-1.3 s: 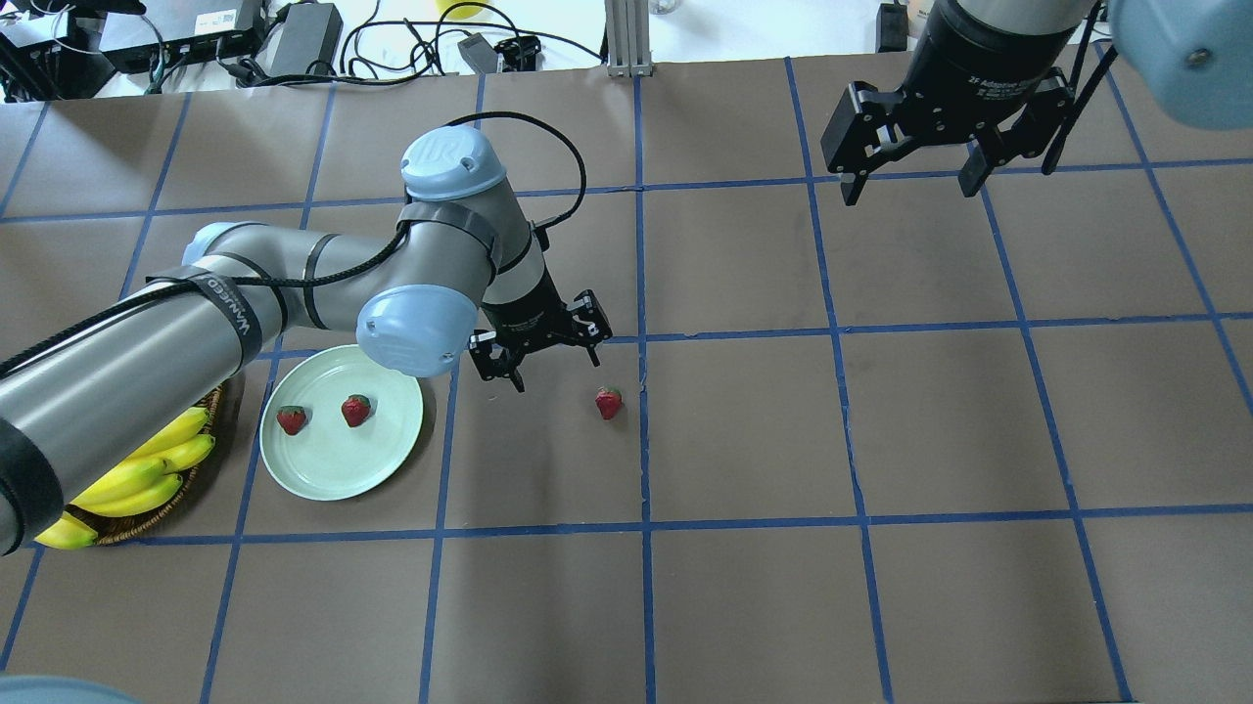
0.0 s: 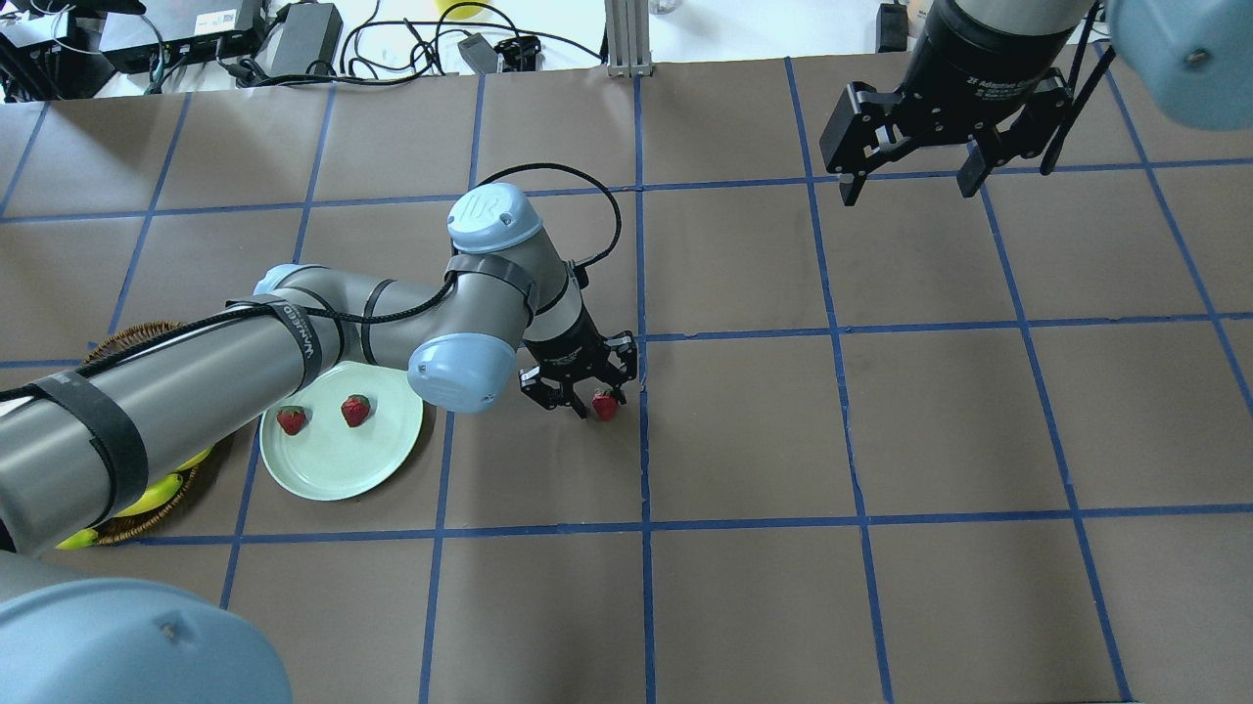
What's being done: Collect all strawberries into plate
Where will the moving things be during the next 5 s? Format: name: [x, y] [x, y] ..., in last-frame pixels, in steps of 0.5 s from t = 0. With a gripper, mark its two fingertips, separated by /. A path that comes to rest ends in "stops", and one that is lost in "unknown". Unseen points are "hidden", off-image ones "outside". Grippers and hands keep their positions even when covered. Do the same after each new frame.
red strawberry: [607, 405] [589, 389] [501, 354] [400, 346] [336, 368] [308, 387] stops
robot's left gripper: [580, 413]/[627, 396] [587, 393]/[610, 385] [511, 353]/[536, 351] [369, 336]/[393, 335] [317, 368]/[341, 368] [308, 388]/[356, 387] [271, 325]/[343, 326] [228, 236]/[318, 225] [289, 225]/[388, 216] [289, 246]/[390, 238] [277, 258]/[379, 250]

